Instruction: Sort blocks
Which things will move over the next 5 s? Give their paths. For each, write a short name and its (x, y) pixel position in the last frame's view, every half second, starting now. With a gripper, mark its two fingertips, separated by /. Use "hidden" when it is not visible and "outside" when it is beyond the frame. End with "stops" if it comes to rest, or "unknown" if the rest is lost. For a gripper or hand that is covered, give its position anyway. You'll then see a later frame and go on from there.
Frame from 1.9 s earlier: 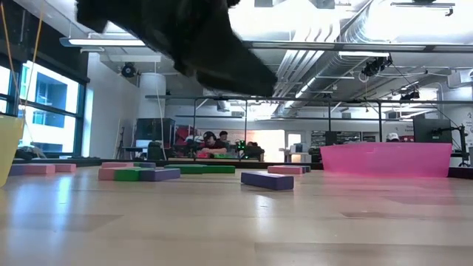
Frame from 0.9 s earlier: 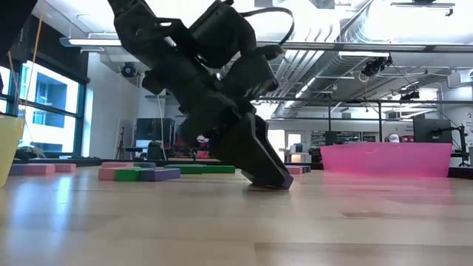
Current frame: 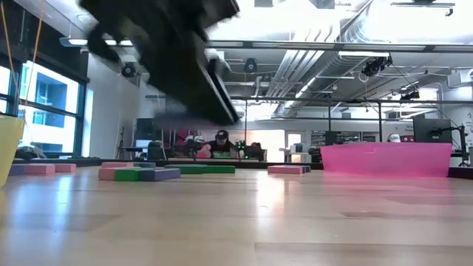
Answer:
purple block: (188, 123) (78, 28) hidden hidden hidden hidden hidden hidden hidden hidden hidden
robot's left gripper: (231, 124)/(226, 123) (6, 49)/outside outside outside (84, 77)/(93, 69) (163, 102)/(179, 98) (119, 132)/(134, 138) (120, 173)/(135, 175) (129, 171)/(131, 171) (132, 138)/(131, 138) (116, 148)/(101, 152)

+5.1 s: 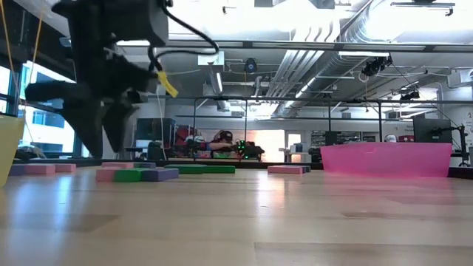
pink block: (110, 174) (72, 164) (65, 166) (61, 169) (90, 162) (182, 95) (239, 1) hidden hidden hidden hidden
robot's left gripper: (119, 153)/(100, 159) (112, 177)/(88, 186) (106, 157)/(98, 162) (78, 157)/(75, 164) (81, 172)/(80, 174) (219, 89)/(220, 86) outside outside outside (272, 31)/(274, 4) (243, 66)/(248, 41)
robot's right gripper: outside outside outside outside outside (371, 40)/(364, 48) (287, 15)/(295, 30) outside outside outside outside

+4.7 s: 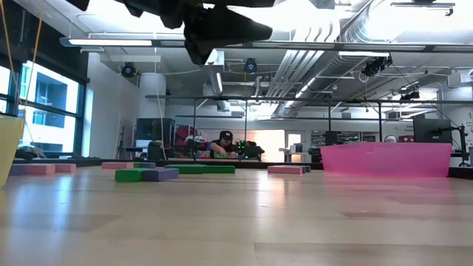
green block: hidden hidden hidden hidden hidden (103, 166) (104, 167) (116, 165) (132, 161) (149, 156) (219, 79)
robot's left gripper: (271, 34)/(274, 6) (185, 87)/(189, 70) (72, 102)/(82, 103) (59, 137)/(59, 137) (42, 153)/(42, 153) (73, 173)/(73, 173) (123, 151)/(124, 151) (113, 147)/(126, 152) (105, 165)/(119, 170) (124, 166)/(128, 168) (240, 75)/(241, 70)
robot's right gripper: outside outside outside outside outside outside outside outside outside outside (392, 40)/(392, 50)

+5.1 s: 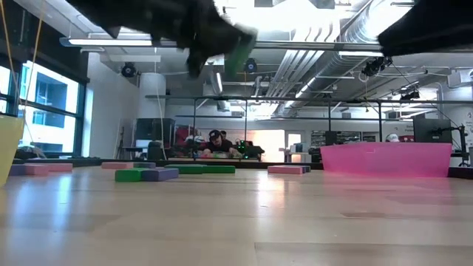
green block: (240, 53) (289, 10) hidden hidden hidden hidden hidden hidden hidden hidden hidden
robot's left gripper: (251, 45)/(252, 39) outside outside (304, 30)/(311, 12) (296, 20)/outside (293, 10)/outside (293, 8)/outside (291, 12)/outside (249, 75)/(260, 61) (179, 108)/(190, 109) (134, 135)/(143, 140)
robot's right gripper: (375, 41)/(379, 53) (292, 15)/(302, 30) (283, 8)/(286, 17) (332, 34)/(333, 37) (371, 116)/(374, 115) (384, 153)/(388, 152) (396, 169)/(402, 168) (389, 146)/(396, 144) (357, 111)/(364, 110) (317, 69)/(319, 76) (349, 55)/(345, 69)

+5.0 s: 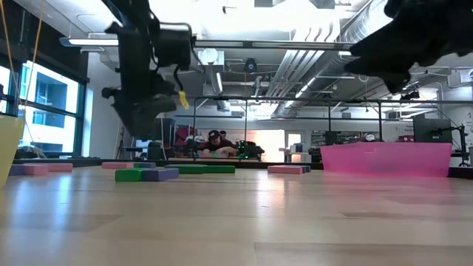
robot's left gripper: (134, 135)/(143, 140) (126, 142)/(136, 145) (149, 148)/(164, 149) (151, 157)/(166, 158) (156, 153)/(168, 155) (159, 140)/(160, 142) (157, 150)/(157, 154) (153, 157)/(149, 165) (159, 158)/(158, 162) (159, 158)/(160, 160) (149, 157)/(151, 162)
robot's right gripper: (349, 55)/(345, 69) (362, 67)/(357, 80) (360, 74)/(356, 87) stops

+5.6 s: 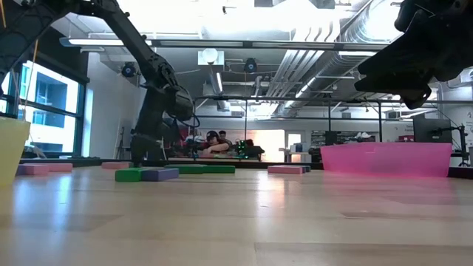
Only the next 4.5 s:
purple block: (143, 166) (143, 166) (142, 166) (139, 166) (139, 165) (103, 107) (68, 49) hidden hidden hidden
robot's left gripper: (135, 160)/(134, 165) (143, 164)/(144, 167) (137, 155)/(137, 159) (131, 160)/(129, 163) (137, 161)/(136, 162) (174, 119)/(174, 119) (94, 37)/(92, 35) outside outside outside

